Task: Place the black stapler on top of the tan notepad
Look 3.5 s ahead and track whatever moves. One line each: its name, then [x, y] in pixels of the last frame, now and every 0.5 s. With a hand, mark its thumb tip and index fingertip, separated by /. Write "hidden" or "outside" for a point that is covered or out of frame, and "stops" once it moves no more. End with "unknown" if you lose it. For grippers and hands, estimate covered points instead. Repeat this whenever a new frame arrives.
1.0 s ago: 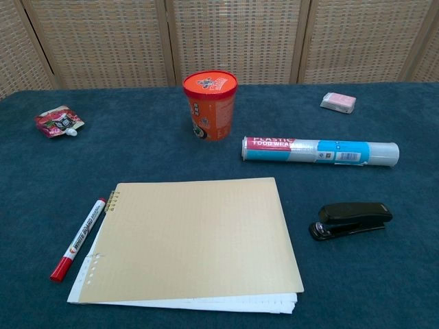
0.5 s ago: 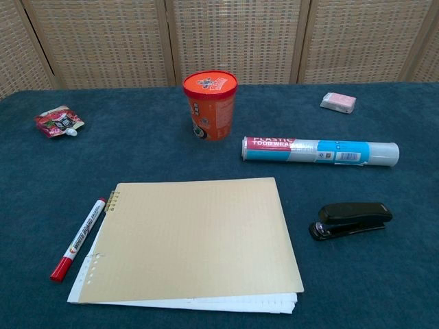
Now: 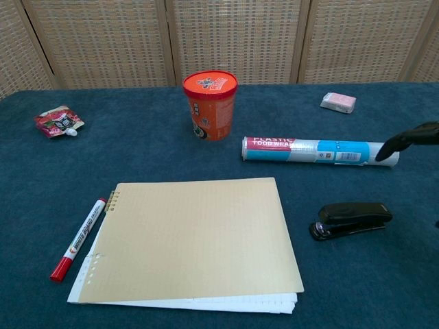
black stapler: [350, 220] [350, 220] [352, 221] [325, 198] [258, 178] [202, 230] [200, 235] [200, 235]
five-fingered robot hand: [436, 224]/[377, 160] [358, 234]/[324, 199] [355, 235]/[333, 207] [330, 210]/[312, 188] [267, 188]/[248, 168] [213, 234]/[192, 220] [227, 228]/[149, 183] [344, 140]/[280, 67]

